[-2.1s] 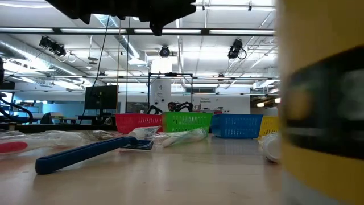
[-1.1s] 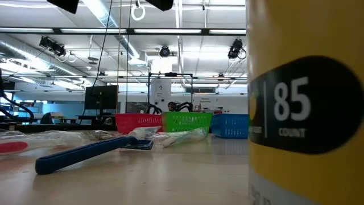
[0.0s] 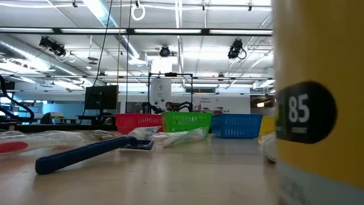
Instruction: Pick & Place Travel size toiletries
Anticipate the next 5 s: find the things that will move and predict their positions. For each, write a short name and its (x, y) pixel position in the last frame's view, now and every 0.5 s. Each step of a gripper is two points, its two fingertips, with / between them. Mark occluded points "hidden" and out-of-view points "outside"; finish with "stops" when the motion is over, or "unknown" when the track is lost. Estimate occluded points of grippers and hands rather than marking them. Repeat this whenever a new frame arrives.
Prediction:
yellow wipes canister: (324, 102) (334, 102) stops
robot's left gripper: outside outside outside (142, 37)/(142, 35) (135, 46)/(137, 44) (106, 88)/(110, 86) (73, 104)/(82, 98) (35, 101)/(47, 90) (21, 115)/(33, 106) (29, 125)/(40, 114) (31, 135)/(44, 125)
robot's right gripper: outside outside outside outside outside (235, 20)/(238, 20) (219, 62)/(225, 63) (228, 90)/(234, 92) (223, 84)/(229, 85) (216, 74)/(222, 76) (216, 73)/(223, 75)

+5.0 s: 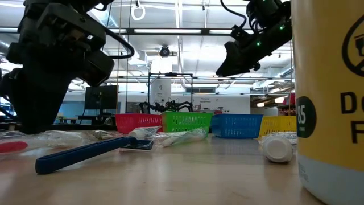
wrapped red and white toothbrush: (34, 143) (34, 143) (32, 143) (31, 141) (54, 109) (121, 90) (143, 101) (144, 118) (144, 121) stops
robot's left gripper: (30, 135)/(43, 124) (36, 136)/(50, 126) (21, 161)/(31, 157) (39, 153)/(43, 152) (82, 116)/(84, 115) (141, 81)/(142, 81) (160, 86)/(160, 86) (150, 118)/(150, 119) (149, 119)/(149, 122) (139, 103)/(139, 105) (141, 82)/(146, 79)
robot's right gripper: (216, 73)/(223, 75) (215, 73)/(220, 75) (215, 73)/(220, 75) (215, 73)/(220, 75) (215, 73)/(221, 75) (214, 72)/(220, 75) (215, 73)/(221, 75) (216, 75)/(222, 77) (216, 75)/(222, 77) (216, 76)/(222, 79) (219, 80)/(222, 85)

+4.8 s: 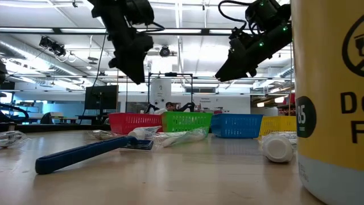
small tube with white cap: (143, 134) (143, 134) (143, 134) (143, 133) (142, 132) (144, 125) (157, 96) (167, 73) hidden hidden hidden
robot's left gripper: (139, 84)/(143, 82) (154, 89)/(161, 85) (158, 116)/(166, 109) (152, 120)/(163, 117) (146, 140)/(158, 139) (155, 139)/(159, 139) (160, 128)/(160, 128) (194, 71)/(194, 71) (193, 104)/(193, 104) (191, 110)/(192, 110) (182, 84)/(186, 84)
robot's right gripper: (216, 77)/(220, 80) (227, 88)/(229, 93) (228, 88)/(229, 94) (227, 88)/(229, 93) (228, 88)/(229, 93) (227, 87)/(228, 93) (227, 87)/(228, 93) stops

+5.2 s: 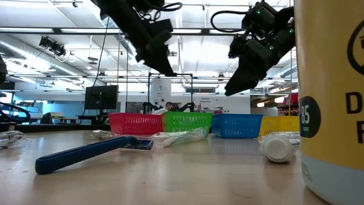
small clear plastic packet: (106, 136) (106, 136) (106, 136) (106, 136) (106, 136) (106, 136) (106, 136) (104, 136) (126, 119) (175, 77) (191, 61)
robot's left gripper: (169, 75)/(172, 75) (154, 97)/(156, 96) (157, 96)/(159, 95) (120, 118)/(120, 115) (52, 111)/(54, 104) (87, 111)/(97, 108) (103, 113)/(114, 111) (94, 139)/(103, 139) (102, 137)/(105, 137) (167, 81)/(168, 80) (181, 69)/(182, 68)
robot's right gripper: (226, 90)/(226, 95) (227, 83)/(222, 90) (271, 97)/(260, 107) (253, 97)/(249, 104) (232, 80)/(229, 87) (227, 72)/(221, 77) (216, 71)/(218, 73) (212, 63)/(218, 65) (212, 63)/(218, 65) (210, 63)/(211, 69) (210, 58)/(209, 64)

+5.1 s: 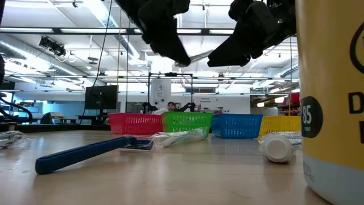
small clear plastic packet: (195, 58) (197, 57) (200, 55) (202, 54) (202, 54) (206, 66) hidden hidden hidden hidden hidden
robot's left gripper: (188, 64)/(189, 63) (193, 62)/(193, 61) (194, 61)/(194, 60) (196, 58)/(197, 57) (196, 58)/(197, 57) (196, 59)/(198, 57) (194, 60)/(197, 57) (194, 60)/(198, 57) (194, 60)/(197, 57) (179, 73)/(180, 73) (163, 80)/(170, 69)
robot's right gripper: (209, 59)/(209, 65) (204, 45)/(203, 52) (205, 54)/(204, 59) (203, 52)/(203, 55) (203, 52)/(203, 54) (205, 59)/(205, 61) (232, 95)/(234, 95) (233, 111)/(234, 112) (231, 112)/(235, 113) (224, 98)/(228, 101) (238, 82)/(233, 91)

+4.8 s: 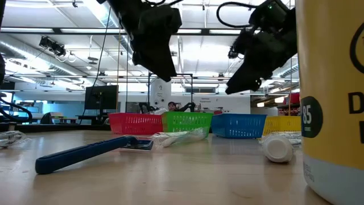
blue disposable razor: (94, 153) (94, 153) (94, 153) (93, 153) (85, 148) (155, 52) (192, 9) (196, 7) (200, 11) hidden hidden
robot's left gripper: (169, 80)/(173, 76) (133, 90)/(142, 79) (110, 134)/(123, 126) (108, 149)/(123, 143) (110, 159)/(114, 158) (164, 56)/(167, 53) (201, 3)/(203, 0) outside (213, 5)/(214, 2) (210, 12)/(211, 10) (210, 13)/(211, 10)
robot's right gripper: (228, 86)/(227, 93) (239, 83)/(234, 91) (238, 84)/(233, 91) (236, 87)/(232, 92) (235, 86)/(232, 92) (226, 73)/(223, 79) (204, 9)/(202, 21) (202, 11)/(202, 23) (191, 9)/(190, 21) (190, 18)/(190, 24) (190, 22)/(189, 25)

